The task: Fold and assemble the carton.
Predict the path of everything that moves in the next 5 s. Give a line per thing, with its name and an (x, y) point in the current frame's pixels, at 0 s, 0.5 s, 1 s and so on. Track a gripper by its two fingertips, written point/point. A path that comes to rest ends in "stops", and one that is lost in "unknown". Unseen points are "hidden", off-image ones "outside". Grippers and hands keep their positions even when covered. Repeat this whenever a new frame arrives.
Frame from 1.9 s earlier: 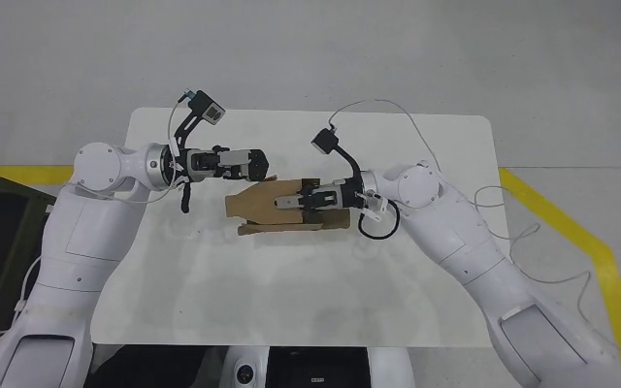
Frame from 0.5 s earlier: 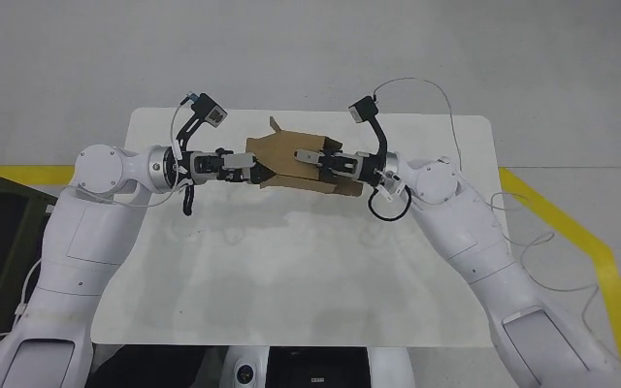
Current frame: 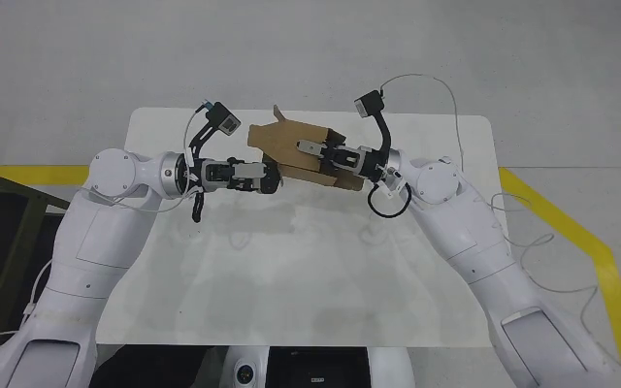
brown cardboard carton: (302, 152) (299, 147) (296, 144) (307, 151) (324, 170) (323, 175) (317, 178) (310, 180) (303, 182) (319, 157) (311, 167)
robot's left gripper: (279, 178)/(263, 170) (283, 185)/(268, 177) (282, 183)/(265, 174) (273, 177)/(256, 167) (249, 174)/(250, 169) (247, 179)/(262, 175) (261, 185)/(274, 183) (269, 187)/(280, 186) stops
robot's right gripper: (297, 144)/(297, 144) (291, 144)/(291, 144) (282, 155)/(282, 155) (296, 157)/(296, 157) (319, 170)/(319, 170) (324, 173)/(324, 173) (314, 176)/(314, 176) (307, 180)/(306, 179) (299, 183)/(298, 183) (317, 155)/(317, 155) (308, 162)/(308, 162)

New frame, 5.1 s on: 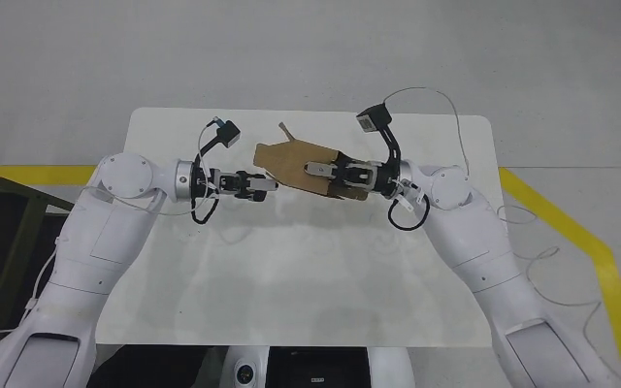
brown cardboard carton: (310, 169) (301, 177) (303, 180) (301, 203) (299, 199) (298, 195) (296, 192) (301, 189) (311, 184) (309, 185) (304, 189)
robot's left gripper: (267, 188)/(276, 185) (269, 189)/(278, 187) (262, 185)/(271, 181) (251, 176)/(259, 170) (251, 174)/(259, 168) (258, 184)/(266, 179) (261, 185)/(269, 181) (258, 182)/(266, 177) (248, 173)/(256, 169) (246, 179)/(263, 176) (254, 186)/(269, 183)
robot's right gripper: (305, 167)/(304, 167) (293, 176)/(293, 176) (299, 176)/(299, 176) (290, 210)/(290, 210) (286, 211)/(286, 211) (293, 189)/(293, 189) (289, 193)/(288, 193) (293, 190)/(292, 189) (304, 185)/(304, 185) (300, 183)/(300, 183) (289, 190)/(289, 190)

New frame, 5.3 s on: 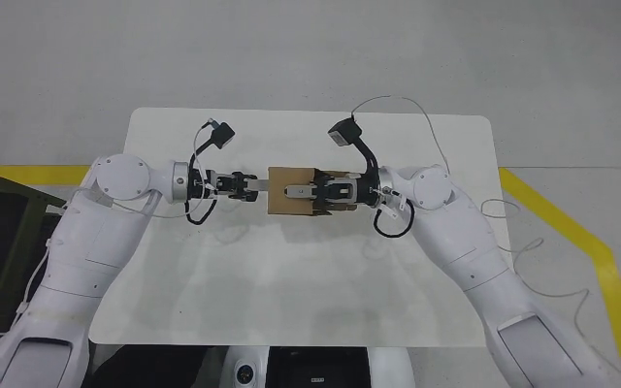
brown cardboard carton: (301, 191) (299, 192) (301, 197) (303, 204) (305, 210) stops
robot's left gripper: (258, 188)/(273, 186) (265, 191)/(277, 189) (262, 185)/(269, 180) (253, 168)/(264, 182) (252, 161)/(266, 195) (254, 163)/(268, 198) (254, 157)/(268, 212) (261, 183)/(271, 242) (267, 186)/(279, 241) (272, 180)/(287, 230) (278, 183)/(290, 234)
robot's right gripper: (285, 191)/(285, 191) (283, 193)/(283, 193) (287, 190)/(287, 190) (286, 200)/(286, 200) (285, 201)/(290, 205) (299, 197)/(306, 205) (318, 197)/(321, 203) (327, 192)/(332, 193) (332, 186)/(332, 186) (332, 224)/(332, 224) (318, 218)/(319, 218)

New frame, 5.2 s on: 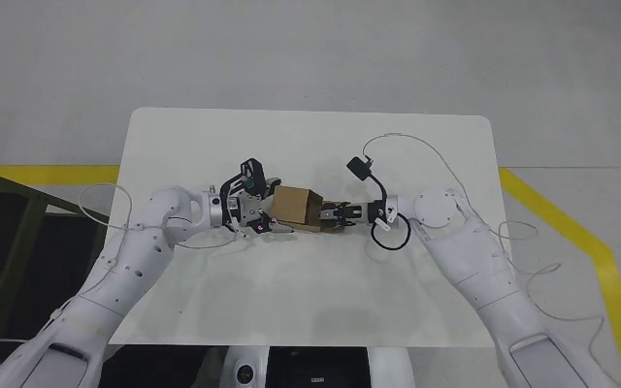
robot's right gripper: (319, 215)/(319, 215) (324, 233)/(325, 233) (314, 236)/(314, 236) (323, 229)/(323, 229) (333, 215)/(334, 215) (316, 217)/(317, 217) (321, 203)/(321, 204) (318, 199)/(318, 199) (309, 209)/(309, 209) (304, 215)/(305, 215) (302, 215)/(302, 215)

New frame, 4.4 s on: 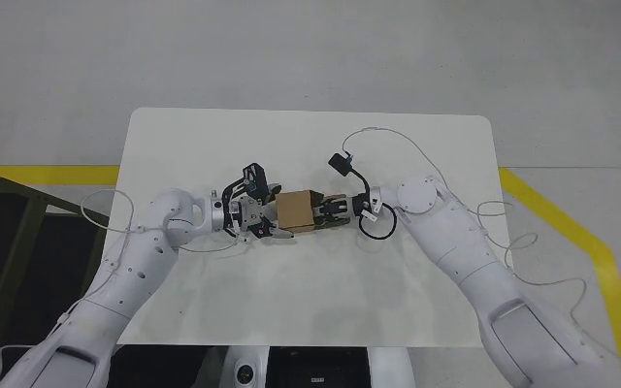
robot's right gripper: (305, 214)/(305, 214) (301, 216)/(302, 216) (301, 216)/(301, 216) (303, 214)/(303, 215) (330, 202)/(330, 202) (317, 200)/(318, 200) (304, 214)/(304, 214) (308, 207)/(308, 207) (344, 204)/(344, 204) (342, 212)/(350, 214) (328, 213)/(335, 216)

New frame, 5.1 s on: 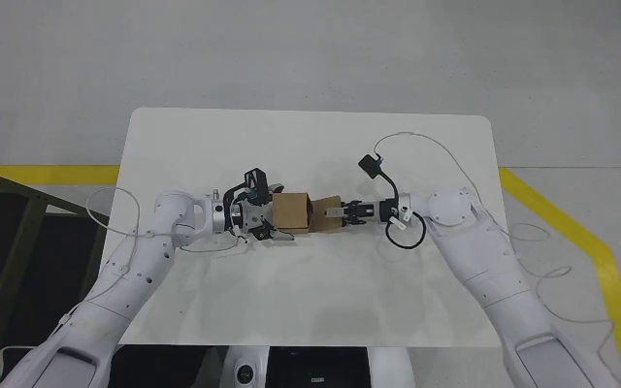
brown cardboard carton: (303, 213) (298, 214) (294, 215) (291, 215) (292, 215) (294, 215) (294, 215) (291, 216) stops
robot's right gripper: (325, 212)/(332, 214) (305, 215)/(311, 216) (309, 213)/(312, 215) (308, 215)/(310, 216) (310, 214)/(313, 215) (314, 214)/(318, 215) (310, 215)/(313, 216) (306, 215)/(308, 215) (305, 212)/(310, 212) (312, 222)/(312, 222) (302, 223)/(302, 223)

